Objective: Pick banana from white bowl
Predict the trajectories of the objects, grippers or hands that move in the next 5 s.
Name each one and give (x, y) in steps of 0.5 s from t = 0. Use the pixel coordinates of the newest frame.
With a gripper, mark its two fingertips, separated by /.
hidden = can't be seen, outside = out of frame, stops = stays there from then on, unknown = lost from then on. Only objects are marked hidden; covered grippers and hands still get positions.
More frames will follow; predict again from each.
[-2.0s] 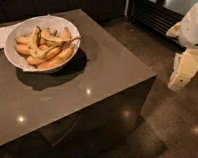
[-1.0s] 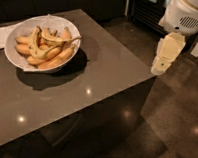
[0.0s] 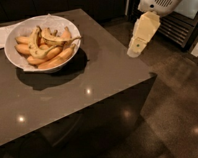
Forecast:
robot gripper: (131, 56)/(139, 9) (126, 50)/(134, 5) (110, 38)/(121, 0) (99, 33)/(114, 0) (88, 29)/(107, 0) (82, 27)/(102, 0) (70, 27)/(91, 0) (53, 26)/(78, 3) (36, 26)/(62, 9) (31, 28)/(61, 12) (32, 31)/(62, 16)

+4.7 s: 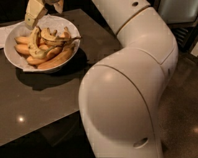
robot gripper: (30, 28)/(60, 13) (33, 32)/(63, 18) (36, 36)/(65, 24) (39, 40)/(66, 28) (39, 41)/(64, 30) (40, 42)/(61, 32) (40, 43)/(60, 33) (41, 44)/(59, 35) (42, 45)/(58, 36) (42, 45)/(57, 37) (45, 45)/(55, 37)

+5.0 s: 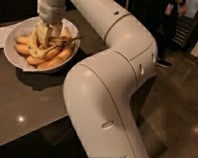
spotted yellow banana: (57, 39) (57, 39) (56, 38) (56, 38) (55, 38) (56, 38) (57, 38) (60, 40) (65, 45) (69, 49) (73, 51)
robot gripper: (45, 45)/(55, 37) (46, 45)/(54, 37) (46, 44)/(53, 37) (44, 44)/(52, 36) (42, 43)/(51, 36) (42, 43)/(51, 35) (43, 43)/(52, 35) (45, 44)/(55, 37) (51, 48)/(60, 41) (54, 53)/(64, 45) (58, 54)/(69, 46)

